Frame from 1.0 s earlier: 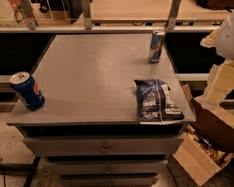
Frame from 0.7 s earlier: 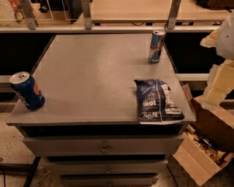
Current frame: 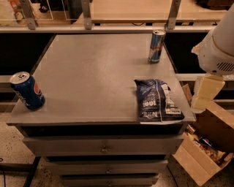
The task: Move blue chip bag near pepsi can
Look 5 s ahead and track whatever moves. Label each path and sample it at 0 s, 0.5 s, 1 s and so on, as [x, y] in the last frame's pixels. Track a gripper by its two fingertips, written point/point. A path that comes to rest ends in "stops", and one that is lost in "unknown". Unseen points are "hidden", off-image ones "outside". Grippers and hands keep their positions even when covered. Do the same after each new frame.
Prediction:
blue chip bag: [157, 102] [157, 102] [157, 102] [154, 99] [151, 96] [148, 94] [148, 93] [138, 91] [121, 88] [105, 89] [88, 91]
robot gripper: [195, 111]/[192, 51] [189, 113]/[185, 56] [182, 117]/[177, 63] [175, 112]/[170, 72] [168, 108]/[164, 81] [162, 104]/[160, 88] [162, 100]/[162, 92] [152, 96]/[152, 89] [136, 92]/[135, 84] [120, 91]/[119, 84] [104, 91]/[102, 84]

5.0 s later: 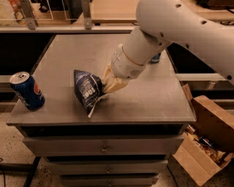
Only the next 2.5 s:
blue chip bag: [88, 91] [80, 92] [72, 92] [67, 94] [66, 97] [66, 99]
robot gripper: [104, 91]/[102, 84] [96, 91]/[95, 84] [88, 92]/[87, 85] [83, 94]/[80, 84] [83, 99]/[76, 81] [83, 102]/[73, 80]

